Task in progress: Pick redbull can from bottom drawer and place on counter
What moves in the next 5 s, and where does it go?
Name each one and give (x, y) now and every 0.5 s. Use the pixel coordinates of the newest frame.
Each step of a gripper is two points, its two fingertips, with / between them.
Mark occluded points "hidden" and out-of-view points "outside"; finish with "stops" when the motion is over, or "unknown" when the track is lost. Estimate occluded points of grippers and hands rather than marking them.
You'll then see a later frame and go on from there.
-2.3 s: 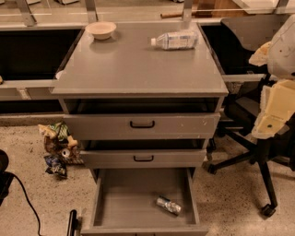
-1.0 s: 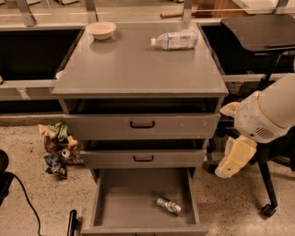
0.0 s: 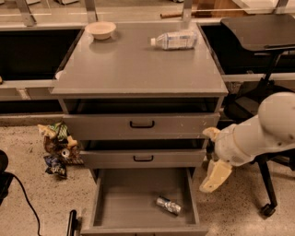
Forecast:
robot gripper: (203, 132)/(202, 190) (192, 143)/(191, 197) (188, 150)/(185, 201) (185, 157)/(183, 206) (184, 165)/(183, 212) (183, 172)/(182, 215) (182, 177)/(179, 218) (181, 178)/(178, 218) (180, 180)/(177, 218) (179, 183)/(174, 219) (177, 184)/(172, 219)

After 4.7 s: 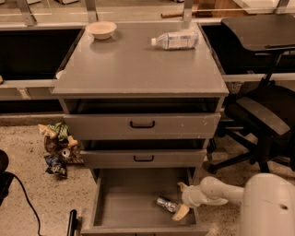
silver and blue Red Bull can: (169, 206) (169, 206) (169, 206) (168, 205) (167, 203) (167, 201) (172, 200) (172, 199) (171, 197) (171, 195) (172, 192)
robot gripper: (178, 183)/(173, 219) (177, 185)/(172, 219) (176, 185)/(171, 218) (172, 190)/(168, 213) (169, 195)/(166, 209) (168, 194)/(166, 208) (173, 192)/(171, 207) (172, 191)/(171, 206) (171, 189)/(171, 205) (171, 186)/(173, 204) (172, 183)/(177, 202)

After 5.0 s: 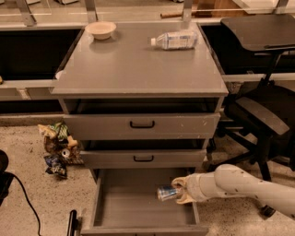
silver and blue Red Bull can: (172, 192) (173, 191) (174, 183) (175, 172) (176, 162) (177, 145) (177, 114) (177, 107) (175, 88) (174, 62) (176, 52)
robot gripper: (172, 183)/(177, 202) (172, 181)/(177, 201) (173, 172)/(178, 192) (174, 160)/(179, 180) (174, 150)/(180, 170) (174, 133)/(181, 154) (174, 101)/(183, 122) (173, 95)/(181, 116) (172, 76)/(179, 97) (171, 51)/(175, 73) (173, 40)/(176, 63)

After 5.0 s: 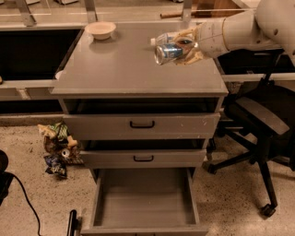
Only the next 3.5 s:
silver and blue Red Bull can: (176, 52) (169, 47) (167, 44) (167, 44) (170, 49) (173, 51) (174, 50) (174, 56)
robot gripper: (173, 40)/(176, 63) (167, 37)/(169, 59) (166, 35)/(166, 56) (168, 37)/(165, 56) (171, 41)/(167, 60) (175, 44)/(169, 62) (178, 44)/(171, 60) (173, 45)/(168, 63)

